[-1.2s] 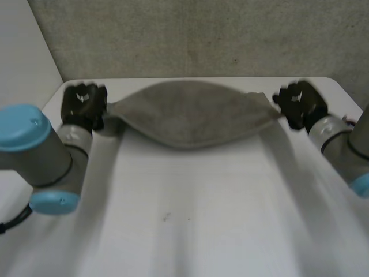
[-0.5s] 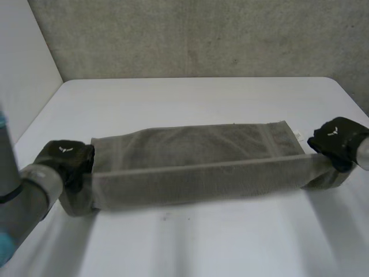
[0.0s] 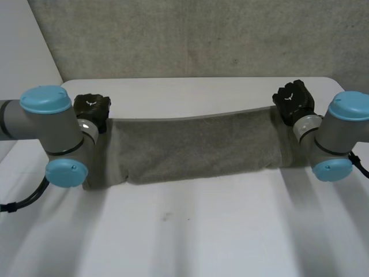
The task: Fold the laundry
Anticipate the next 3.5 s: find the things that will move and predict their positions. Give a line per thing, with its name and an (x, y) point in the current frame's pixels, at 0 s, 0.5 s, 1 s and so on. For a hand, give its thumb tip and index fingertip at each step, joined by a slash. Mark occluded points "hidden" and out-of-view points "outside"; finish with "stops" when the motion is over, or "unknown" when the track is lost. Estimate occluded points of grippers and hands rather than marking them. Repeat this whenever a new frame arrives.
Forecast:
gray towel: (196, 148) (195, 150) (195, 152) (211, 154) (229, 158) (204, 161) (199, 161) (199, 157)
left robot hand: (105, 119)/(108, 107) (106, 130)/(110, 91) (108, 143)/(112, 83) (109, 152)/(113, 94) (108, 154)/(112, 96) (106, 152)/(110, 93) (122, 166)/(128, 108) (128, 170)/(135, 114)
right robot hand: (281, 111)/(275, 100) (296, 144)/(285, 120) (308, 171)/(294, 139) (330, 160)/(321, 137) (328, 150)/(321, 132) (169, 181)/(159, 171) (216, 169)/(203, 127) (252, 144)/(243, 117)

